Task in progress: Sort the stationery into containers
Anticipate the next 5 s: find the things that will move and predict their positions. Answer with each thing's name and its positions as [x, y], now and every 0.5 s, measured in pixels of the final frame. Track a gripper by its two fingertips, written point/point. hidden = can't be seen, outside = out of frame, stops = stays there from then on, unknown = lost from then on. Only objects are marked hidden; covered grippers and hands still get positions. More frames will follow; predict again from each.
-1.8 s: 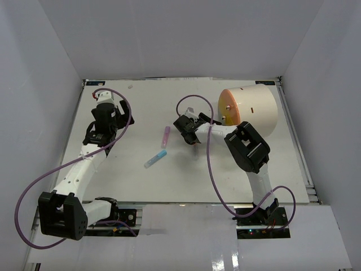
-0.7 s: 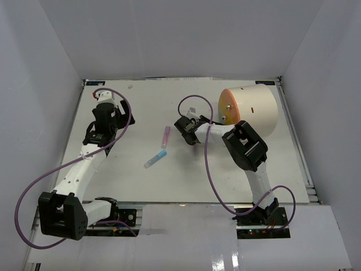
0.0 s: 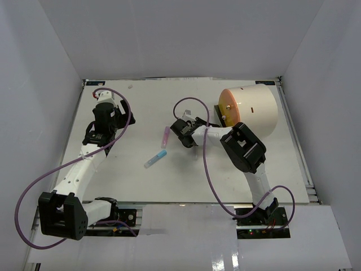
grey drawer with knob: [226, 125] [221, 126] [218, 126] stops
robot's right gripper: [216, 128]/[218, 126] [209, 130]/[211, 127] [205, 131]/[207, 128] [200, 131]/[204, 126] [186, 137]/[196, 130] [190, 153]/[200, 149] [189, 153]/[193, 151] [200, 128]/[204, 127] [210, 125]/[218, 123] [190, 123]/[204, 119] [159, 137]/[173, 134]

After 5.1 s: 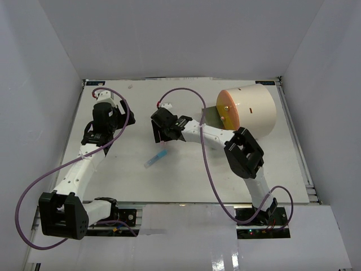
pink highlighter: [166, 137] hidden hidden hidden hidden [219, 130] stops
blue highlighter: [156, 159] [156, 159] [156, 159] [156, 159] [156, 159] [156, 159] [156, 159] hidden [178, 151] [193, 137] [215, 120]
robot's left gripper: [115, 118]/[132, 113] [115, 118]/[132, 113] [115, 118]/[132, 114] [115, 118]/[133, 114] [116, 118]/[133, 114] [128, 125]/[144, 123] [148, 151]/[163, 154] [152, 161]/[165, 164] [164, 162]/[168, 163] [198, 122]/[202, 123] [212, 123]/[217, 123]
robot's right gripper: [159, 138]/[172, 135] [161, 141]/[172, 139] [173, 137]/[177, 137] [198, 120]/[203, 119] [209, 124]/[220, 122] [203, 123]/[219, 120] [211, 133]/[228, 130] [217, 135]/[234, 132] [221, 137]/[239, 135] [228, 136]/[246, 136] [229, 136]/[246, 136]

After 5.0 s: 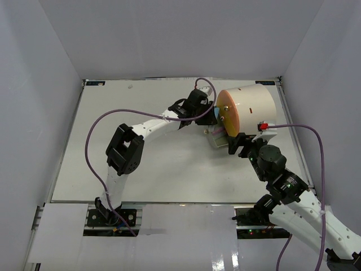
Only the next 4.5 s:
blue highlighter: [214, 119] [222, 136] [222, 135] [222, 135] [223, 134] hidden hidden hidden hidden hidden
grey drawer with knob: [217, 127] [217, 127] [217, 127] [217, 127] [219, 127] [225, 126] stops
robot's left gripper: [212, 123]/[217, 123] [206, 121]/[218, 122] [180, 124]/[196, 128] [186, 131]/[200, 139] [201, 125]/[212, 135] [212, 117]/[221, 128] [208, 115]/[219, 125] [158, 93]/[177, 97] [108, 130]/[128, 128] [109, 145]/[128, 142]
robot's right gripper: [229, 136]/[246, 136] [228, 130]/[247, 129] [246, 93]/[267, 95] [256, 95]/[273, 100] [252, 95]/[267, 98] [252, 95]/[267, 98] [260, 90]/[279, 94] [293, 98]/[319, 103] [276, 123]/[301, 125] [269, 132]/[293, 133]

